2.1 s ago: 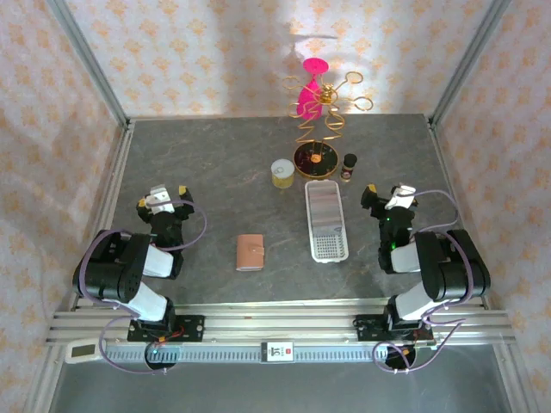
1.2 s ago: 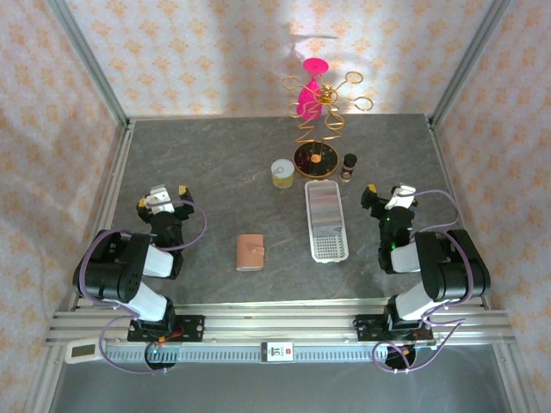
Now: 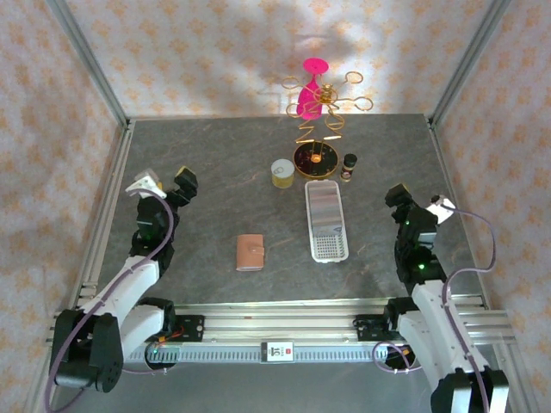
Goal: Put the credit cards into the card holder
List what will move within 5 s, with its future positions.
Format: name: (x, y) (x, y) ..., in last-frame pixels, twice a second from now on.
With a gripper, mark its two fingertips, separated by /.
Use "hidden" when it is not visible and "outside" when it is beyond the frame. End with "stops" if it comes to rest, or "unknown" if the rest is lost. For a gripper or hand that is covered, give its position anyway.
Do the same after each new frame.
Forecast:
tan leather card holder: (250, 252) (250, 252) (250, 252) (250, 252) (250, 252) (251, 252) (252, 252) (257, 251) (259, 236) (262, 230) (260, 231)
robot's left gripper: (159, 181)/(184, 168) (190, 210)/(204, 198) (229, 246)/(241, 241) (231, 252)/(242, 248) (228, 257)/(240, 252) (233, 259)/(245, 255) (240, 258)/(248, 254) (251, 256)/(252, 255) (252, 238)/(253, 238) (254, 234)/(255, 234) (254, 234)/(255, 234)
robot's right gripper: (403, 187)/(424, 209) (349, 191)/(366, 202) (274, 227)/(278, 227) (265, 234)/(266, 234) (259, 240)/(260, 240) (261, 242)/(262, 242) (264, 244)/(264, 244) (268, 245)/(268, 245) (265, 230)/(275, 232) (262, 228)/(276, 230) (260, 229)/(271, 231)

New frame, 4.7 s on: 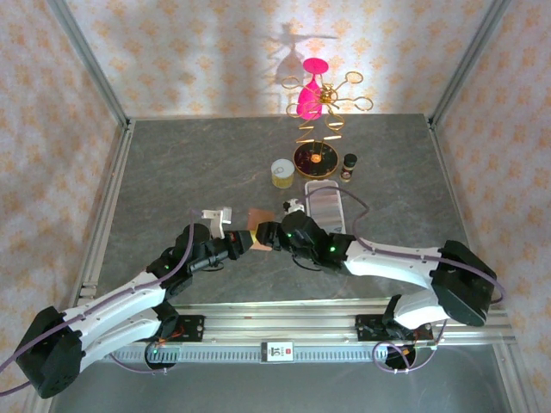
tan leather card holder: (261, 230) (259, 231) (261, 232) (262, 236) (262, 246) (259, 246) (257, 246) (256, 247) (256, 249) stops
robot's left gripper: (255, 233)/(255, 233) (254, 235)/(254, 235) (253, 235)/(254, 235) (253, 240)/(255, 240) (235, 246)/(249, 242) (237, 239)/(256, 233) (237, 238)/(250, 235) (230, 248)/(237, 246) (234, 249)/(238, 247) stops
robot's right gripper: (259, 229)/(273, 232) (263, 230)/(270, 231) (277, 236)/(277, 236) (281, 240)/(281, 240) (279, 246)/(279, 246) (273, 243)/(273, 243) (276, 244)/(276, 244) (285, 245)/(285, 245) (284, 242)/(293, 243) (279, 248)/(280, 248) (269, 255)/(270, 255)

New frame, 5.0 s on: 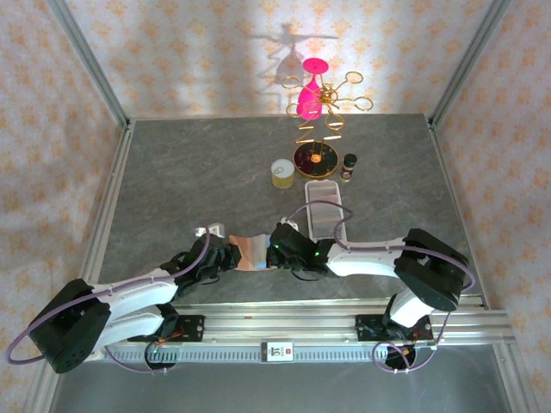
robot's left gripper: (237, 251)/(239, 250) (231, 253)/(239, 250) (215, 242)/(222, 239) (241, 240)/(241, 240) (243, 244)/(243, 244) (237, 251)/(237, 250) (240, 250)/(240, 250) (245, 252)/(245, 252) (241, 259)/(241, 259) stops
robot's right gripper: (269, 254)/(270, 254) (253, 251)/(253, 251) (249, 254)/(249, 254) (248, 256)/(250, 256) (248, 256)/(250, 256) (258, 223)/(271, 222) (287, 234)/(300, 204) (330, 240)/(335, 209) (327, 236)/(326, 207) (324, 231)/(322, 209) (325, 228)/(324, 218)

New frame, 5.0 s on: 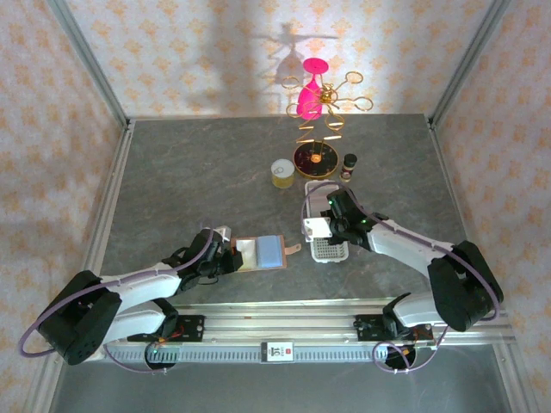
grey credit card: hidden hidden hidden hidden (296, 211) (285, 224) (274, 237) (265, 249) stops
robot's right gripper: (325, 228)/(324, 218) (324, 225)/(324, 222) (327, 224)/(327, 224) (321, 225)/(321, 225) (298, 206)/(298, 206) (278, 247)/(278, 247) (266, 243)/(266, 243) (267, 245)/(267, 245) (268, 244)/(269, 244) (270, 245)/(270, 245) (267, 250)/(268, 250)

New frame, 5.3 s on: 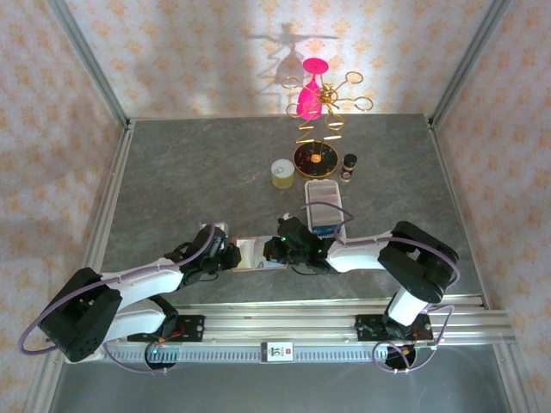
grey credit card: (263, 251) (266, 248) (266, 247) (265, 245) (267, 241) (266, 239) (265, 243) (267, 242) (263, 245) (266, 244) (273, 243)
robot's left gripper: (236, 254)/(239, 254) (237, 255)/(239, 254) (236, 255)/(239, 254) (237, 255)/(239, 254) (236, 255)/(238, 255) (236, 255)/(238, 255) (236, 255)/(238, 255) (236, 255)/(239, 255) (235, 255)/(241, 254) (233, 249)/(244, 248) (247, 239)/(257, 240)
robot's right gripper: (265, 250)/(265, 250) (270, 243)/(270, 243) (269, 244)/(269, 244) (266, 246)/(266, 246) (270, 240)/(270, 240) (268, 235)/(268, 235) (268, 240)/(268, 240) (271, 239)/(271, 239) (267, 242)/(267, 242) (270, 237)/(270, 237) (274, 241)/(274, 241)

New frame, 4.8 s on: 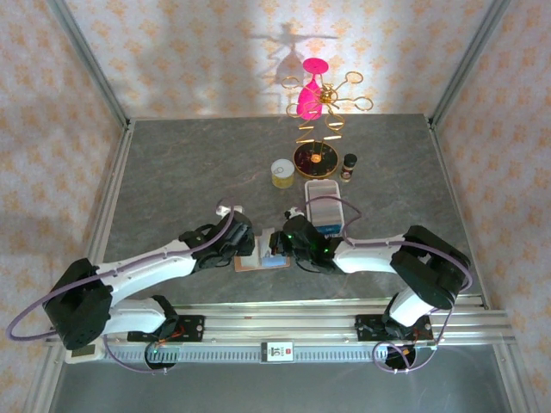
grey credit card: (269, 243) (277, 244) (288, 235) (293, 236) (297, 236) (304, 238) (309, 237) (309, 237) (308, 240) (293, 244) (285, 246)
robot's left gripper: (240, 239)/(249, 239) (245, 247)/(256, 249) (245, 249)/(262, 251) (249, 249)/(259, 250) (250, 246)/(262, 247) (270, 235)/(282, 236) (268, 244)/(284, 246) (266, 245)/(278, 246) (261, 246)/(270, 247) (257, 247)/(262, 248) (256, 249)/(258, 249)
robot's right gripper: (272, 239)/(272, 239) (280, 240)/(280, 240) (291, 233)/(291, 233) (298, 238)/(298, 238) (300, 238)/(300, 238) (308, 236)/(308, 236) (314, 235)/(314, 235) (314, 235)/(314, 235) (313, 238)/(313, 238) (297, 242)/(297, 242) (289, 243)/(289, 243)

